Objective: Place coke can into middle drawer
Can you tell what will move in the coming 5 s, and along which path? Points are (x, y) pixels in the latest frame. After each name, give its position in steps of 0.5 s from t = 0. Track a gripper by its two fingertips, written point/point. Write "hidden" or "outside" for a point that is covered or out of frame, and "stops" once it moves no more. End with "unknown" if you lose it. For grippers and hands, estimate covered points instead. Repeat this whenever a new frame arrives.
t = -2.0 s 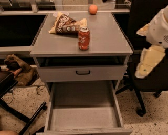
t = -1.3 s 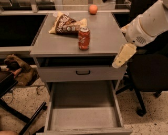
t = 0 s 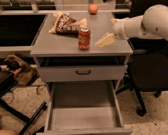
red coke can: (84, 39) (84, 39) (84, 39) (83, 38) (80, 36) (79, 35) (78, 33) (76, 33) (72, 37) (72, 45) (73, 53)
robot gripper with yellow fingers: (96, 45)/(111, 20) (96, 45)/(111, 20) (95, 45)/(111, 21) (85, 44)/(99, 23) (76, 42)/(88, 23) (77, 40)/(86, 25) (76, 37)/(82, 27) (74, 37)/(79, 29) (71, 41)/(76, 33) (72, 50)/(77, 41) (73, 58)/(77, 49)

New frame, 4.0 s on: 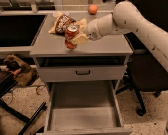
red coke can: (72, 37) (72, 45) (73, 53) (74, 60) (78, 79) (83, 96) (85, 100) (85, 99) (88, 106) (90, 113) (90, 114)
robot gripper with yellow fingers: (71, 41)/(76, 33) (72, 50)/(77, 41) (73, 58)/(77, 49) (74, 65)/(79, 56) (78, 84)/(82, 76) (83, 102)/(87, 93) (84, 105)/(88, 96) (85, 104)/(88, 96) (87, 111)/(91, 103) (89, 117)/(93, 110) (88, 118)/(92, 112)

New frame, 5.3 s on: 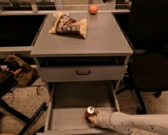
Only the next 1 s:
robot gripper with yellow fingers: (88, 118)/(92, 112) (88, 118)/(93, 111) (87, 119)/(95, 109)

